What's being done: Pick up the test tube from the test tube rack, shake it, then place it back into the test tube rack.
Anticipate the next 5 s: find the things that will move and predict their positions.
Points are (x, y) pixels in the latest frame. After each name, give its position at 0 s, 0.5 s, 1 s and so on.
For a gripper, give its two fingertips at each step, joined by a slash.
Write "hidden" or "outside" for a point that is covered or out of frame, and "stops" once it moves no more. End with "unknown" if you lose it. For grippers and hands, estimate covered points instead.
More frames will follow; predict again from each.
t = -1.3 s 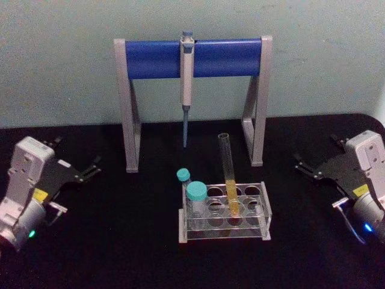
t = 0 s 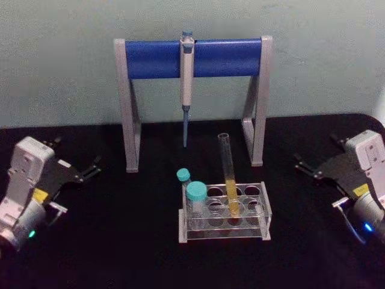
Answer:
glass test tube with yellow liquid: (229, 179) (229, 179) (229, 179) (229, 179) (229, 179) (229, 179) (229, 179) (229, 179) (230, 179) (231, 179) (234, 172)
robot's right gripper: (299, 154)/(333, 135) (299, 154)/(333, 135) (293, 159)/(326, 140) (259, 166)/(286, 145) (226, 173)/(249, 149) (215, 180)/(238, 157) (214, 182)/(236, 158) (215, 181)/(235, 159) (220, 175)/(231, 163) (223, 172)/(229, 166) (225, 165)/(230, 159)

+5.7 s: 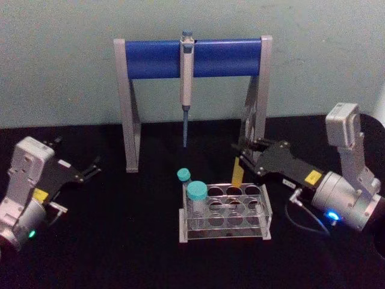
glass test tube with yellow liquid: (244, 148) (244, 129) (255, 135) (249, 145) (240, 141) (256, 146) (236, 158) (239, 143) (250, 138) (249, 147) (238, 153)
robot's right gripper: (236, 145)/(242, 139) (236, 125)/(242, 119) (256, 126)/(263, 121) (235, 147)/(241, 140) (231, 130)/(238, 124) (251, 136)/(258, 130) (228, 159)/(234, 153) (230, 136)/(236, 130) (241, 132)/(247, 126) (248, 148)/(255, 142) (224, 143)/(230, 137)

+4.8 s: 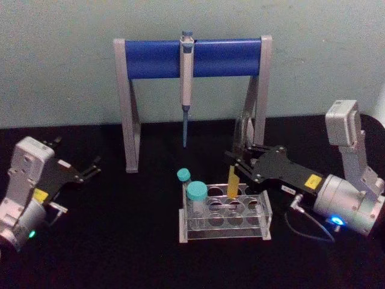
glass test tube with yellow liquid: (238, 157) (240, 148) (242, 139) (243, 134) (243, 133) (243, 134) (243, 143) (243, 153) (241, 157) (239, 162) (237, 166)
robot's right gripper: (230, 152)/(236, 145) (233, 129)/(240, 123) (237, 129)/(244, 124) (236, 130)/(243, 125) (236, 129)/(243, 123) (236, 129)/(243, 123) (235, 139)/(241, 133) (235, 150)/(241, 144) (234, 153)/(241, 147) (233, 155)/(239, 149) (231, 162)/(237, 156)

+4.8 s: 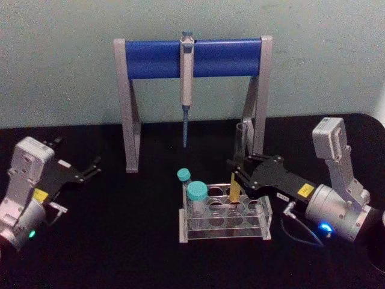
glass test tube with yellow liquid: (238, 164) (237, 169) (236, 174) (236, 179) stops
robot's right gripper: (231, 160)/(237, 154) (231, 165)/(237, 160) (230, 170)/(236, 165) (230, 173)/(236, 168) (230, 173)/(236, 168) (225, 176)/(240, 163) (220, 182)/(245, 159) (224, 177)/(250, 154) (265, 177)/(295, 156) (294, 182)/(330, 168) (281, 200)/(315, 187)

